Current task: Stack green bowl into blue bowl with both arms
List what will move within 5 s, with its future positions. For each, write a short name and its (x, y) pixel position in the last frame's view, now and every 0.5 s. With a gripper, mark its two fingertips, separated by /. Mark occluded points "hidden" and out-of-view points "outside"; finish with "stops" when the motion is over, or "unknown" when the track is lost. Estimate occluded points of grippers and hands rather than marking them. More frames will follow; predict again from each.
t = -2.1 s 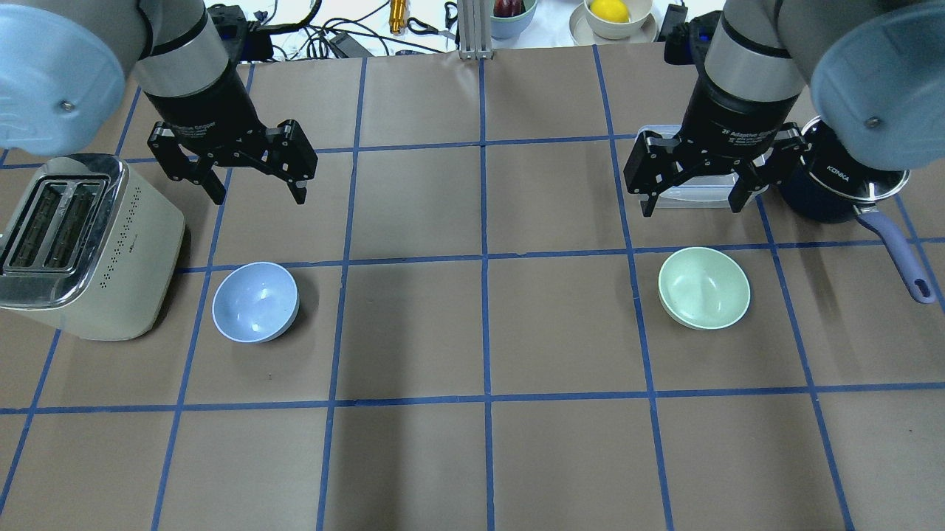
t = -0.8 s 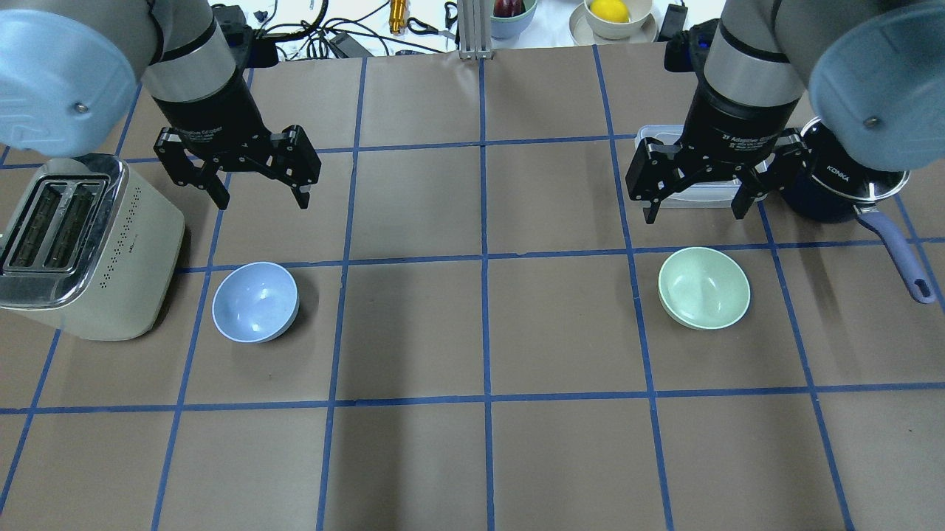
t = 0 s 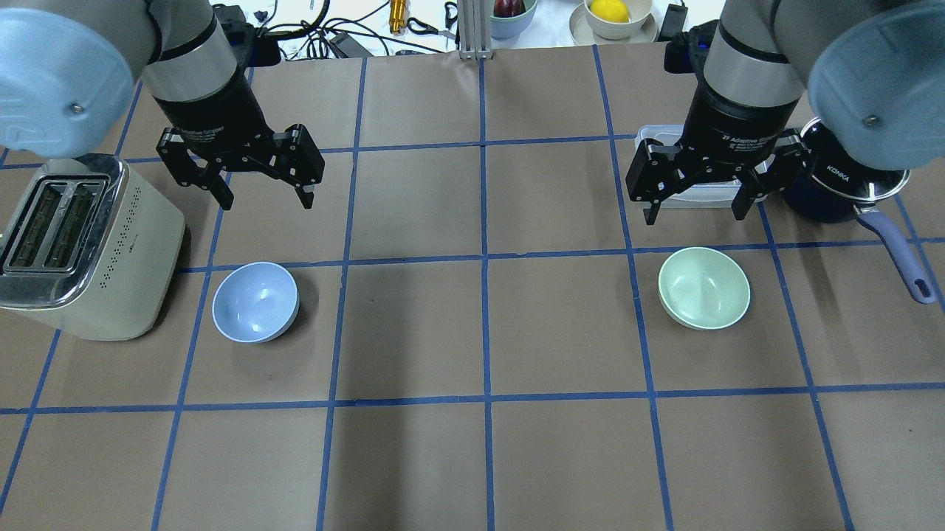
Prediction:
blue bowl: (255, 302) (255, 302) (255, 302) (255, 302) (255, 302) (255, 302) (255, 302) (259, 301) (255, 281) (293, 244) (381, 227)
robot's left gripper: (234, 204)/(307, 203) (233, 205)/(306, 203) (210, 205)/(278, 202) (201, 238)/(262, 229) (205, 271)/(262, 260) (197, 286)/(252, 277) (197, 301)/(246, 297) (217, 306)/(229, 306) (214, 284)/(217, 284) (238, 249)/(240, 249) (338, 231)/(340, 230)

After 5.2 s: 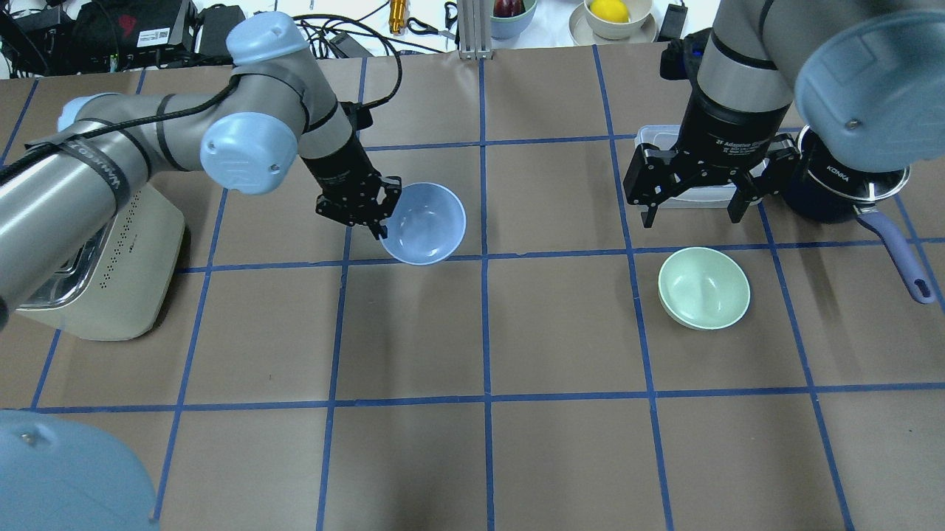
blue bowl: (422, 224) (482, 252) (497, 264) stops
green bowl: (704, 288) (704, 288) (704, 288) (704, 288) (704, 288) (708, 288) (713, 288) (718, 289) (703, 252) (686, 211) (609, 213)
robot's left gripper: (379, 235)/(381, 234) (441, 262)/(444, 262) (459, 273)/(463, 272) (411, 234)/(457, 225) (309, 189)/(367, 185) (262, 178)/(322, 177) (257, 180)/(317, 179) (258, 182)/(319, 182) (260, 183)/(320, 183) (258, 179)/(319, 179) (246, 174)/(308, 174)
robot's right gripper: (649, 220)/(729, 215) (649, 220)/(728, 216) (649, 220)/(728, 217) (647, 222)/(725, 219) (641, 226)/(711, 222) (637, 253)/(699, 247) (650, 278)/(708, 272) (666, 283)/(694, 281) (682, 267)/(685, 266) (656, 207)/(660, 207) (547, 200)/(550, 201)

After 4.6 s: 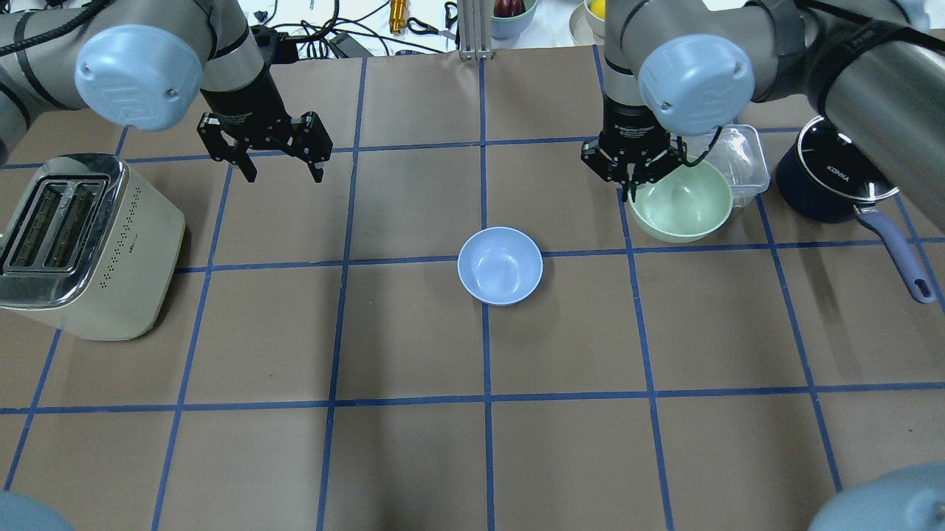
green bowl: (681, 199) (578, 219) (521, 243) (513, 256) (502, 262) stops
robot's left gripper: (256, 177)/(317, 177) (243, 173)/(305, 174) (232, 175)/(294, 175) (232, 177)/(294, 177) (232, 178)/(294, 178) (233, 175)/(297, 173) (260, 180)/(327, 179) (263, 203)/(334, 207) (253, 205)/(326, 209) stops
robot's right gripper: (627, 196)/(630, 196) (518, 208)/(521, 208) (478, 234)/(481, 235) (473, 249)/(476, 249) (457, 248)/(488, 253) (469, 219)/(529, 222) (564, 189)/(635, 184) (615, 193)/(693, 183) (613, 194)/(692, 191) (612, 189)/(694, 189) (615, 197)/(694, 197)

